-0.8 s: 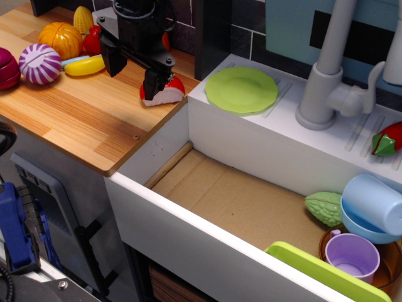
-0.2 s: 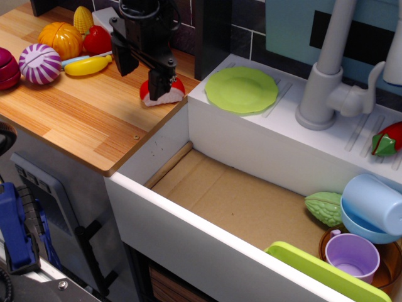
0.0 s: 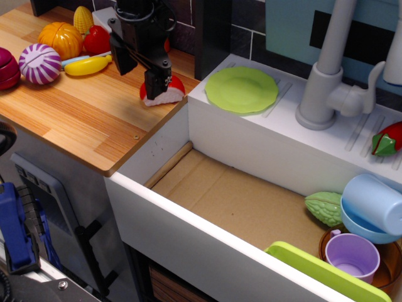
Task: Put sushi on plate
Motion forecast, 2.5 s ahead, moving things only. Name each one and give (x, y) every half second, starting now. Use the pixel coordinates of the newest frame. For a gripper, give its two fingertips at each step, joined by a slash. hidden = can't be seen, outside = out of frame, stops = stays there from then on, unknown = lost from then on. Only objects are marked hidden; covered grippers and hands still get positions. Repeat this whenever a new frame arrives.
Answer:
red and white toy sushi: (162, 90) (161, 89) (157, 86) (174, 76) (208, 68) (229, 66)
black robot gripper: (125, 72)/(151, 98) (137, 79)/(158, 103) (142, 83)/(157, 100) (166, 81)/(180, 93) (199, 75)/(215, 88) (220, 71)/(236, 85)

